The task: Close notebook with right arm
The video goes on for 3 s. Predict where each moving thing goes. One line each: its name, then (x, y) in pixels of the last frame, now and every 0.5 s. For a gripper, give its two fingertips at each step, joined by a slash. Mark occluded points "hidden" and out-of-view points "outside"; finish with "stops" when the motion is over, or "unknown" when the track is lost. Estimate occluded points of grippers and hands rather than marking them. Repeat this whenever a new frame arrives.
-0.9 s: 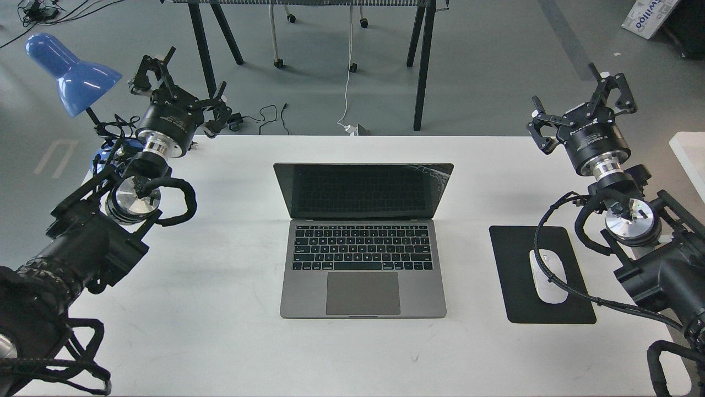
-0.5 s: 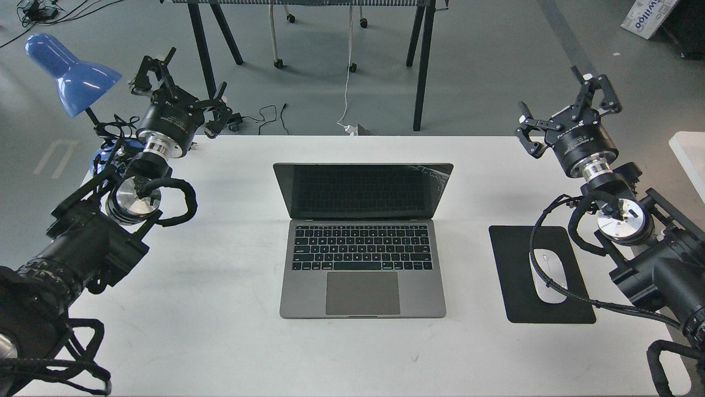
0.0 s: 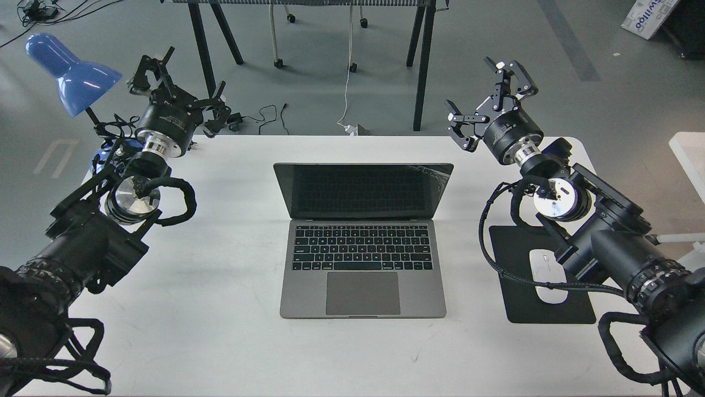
grey laptop: (362, 240) (362, 247) (362, 259) (361, 268) stops
robot's right gripper: (487, 61)/(450, 100) (436, 94)/(408, 136) (417, 159)/(403, 202) (389, 213)/(391, 253) (390, 234)/(398, 272) (422, 148)/(413, 190) (564, 49)/(517, 89)

